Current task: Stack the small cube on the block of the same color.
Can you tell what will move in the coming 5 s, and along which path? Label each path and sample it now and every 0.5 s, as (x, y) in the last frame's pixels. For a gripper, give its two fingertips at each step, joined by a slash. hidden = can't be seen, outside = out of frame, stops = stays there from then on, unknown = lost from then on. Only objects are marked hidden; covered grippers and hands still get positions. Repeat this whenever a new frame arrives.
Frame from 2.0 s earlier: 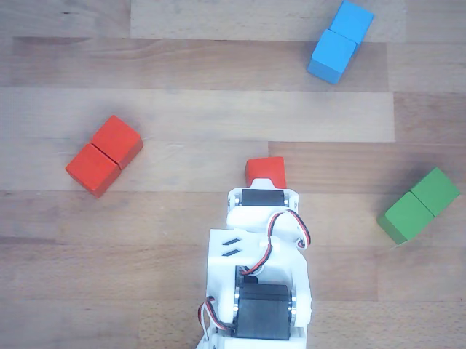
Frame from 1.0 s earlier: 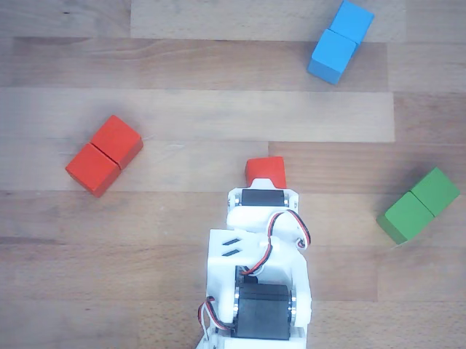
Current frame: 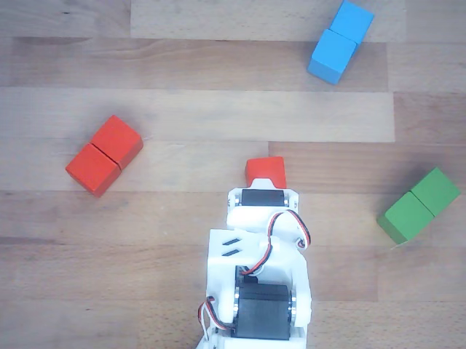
white robot gripper: (262, 185)/(262, 193) (265, 176)/(265, 185) (272, 113)/(272, 123) (274, 126)/(273, 156) (272, 131)/(272, 173) (272, 135)/(271, 184) (271, 144)/(270, 192) (269, 149)/(268, 197) (267, 153)/(267, 195) (267, 161)/(267, 193) (268, 158)/(268, 191)

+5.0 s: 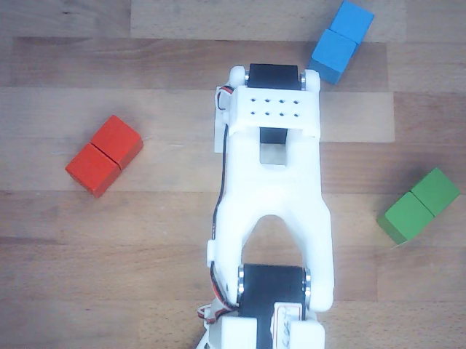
white robot gripper: (268, 158)/(268, 191) (238, 122)/(242, 160) (137, 142)/(156, 174) (81, 158)/(109, 186) (80, 142)/(105, 171) (84, 138)/(108, 167) (99, 128)/(120, 159) (103, 134)/(123, 163) (100, 130)/(123, 163) (97, 127)/(123, 163) (94, 123)/(123, 163)

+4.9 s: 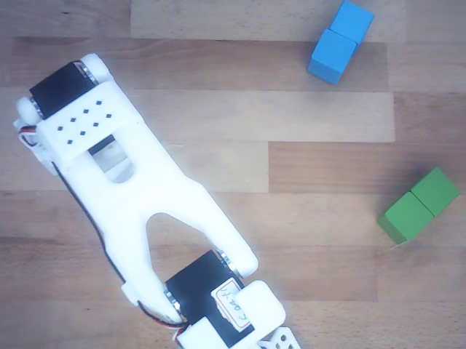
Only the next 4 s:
white robot gripper: (95, 124)/(123, 164) (91, 118)/(120, 160) (118, 98)/(142, 142) (188, 57)/(202, 104) (261, 66)/(266, 116) (273, 112)/(275, 157) (267, 150)/(267, 178) (270, 180)/(270, 192) (269, 186)/(269, 195)

